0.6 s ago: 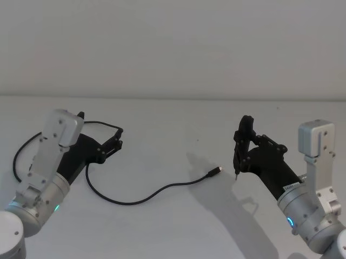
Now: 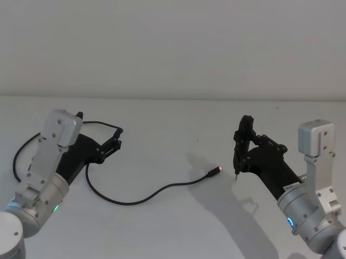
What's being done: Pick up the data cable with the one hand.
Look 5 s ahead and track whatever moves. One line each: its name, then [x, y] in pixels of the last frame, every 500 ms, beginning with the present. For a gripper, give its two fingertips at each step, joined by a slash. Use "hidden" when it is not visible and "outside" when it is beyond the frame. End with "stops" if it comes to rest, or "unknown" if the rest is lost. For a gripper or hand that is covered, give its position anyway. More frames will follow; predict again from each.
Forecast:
robot's left gripper: [81, 111]/[117, 129] [82, 111]/[117, 129] [104, 108]/[137, 128] [135, 115]/[163, 138] [147, 133]/[168, 159] [147, 142]/[165, 169] [154, 151]/[171, 178] [157, 158]/[174, 185] [158, 163]/[176, 189] [159, 167]/[175, 191] [162, 171]/[173, 187]

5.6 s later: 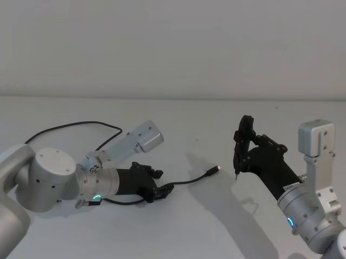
black data cable: [101, 165] [101, 164] [100, 163] [99, 162] [99, 161] [102, 158] [107, 152] [111, 148] stops
black test pen: [242, 145] [242, 145] [242, 145] [242, 145] [242, 145] [244, 132] [247, 115] [251, 101] [253, 96] [255, 95] [253, 98]
robot's left gripper: [162, 173]/[172, 186] [163, 174]/[170, 185] [163, 175]/[169, 183] [164, 178]/[166, 181] [164, 178]/[165, 180] [168, 175]/[169, 177] [180, 162]/[181, 164] [185, 156]/[186, 159] [187, 155]/[188, 157] stops
robot's right gripper: [237, 131]/[247, 128] [237, 131]/[247, 128] [237, 131]/[247, 128] [237, 131]/[247, 128] [237, 131]/[247, 128] [238, 123]/[248, 120] [243, 101]/[254, 98] [247, 89]/[258, 87] [250, 84]/[260, 81] stops

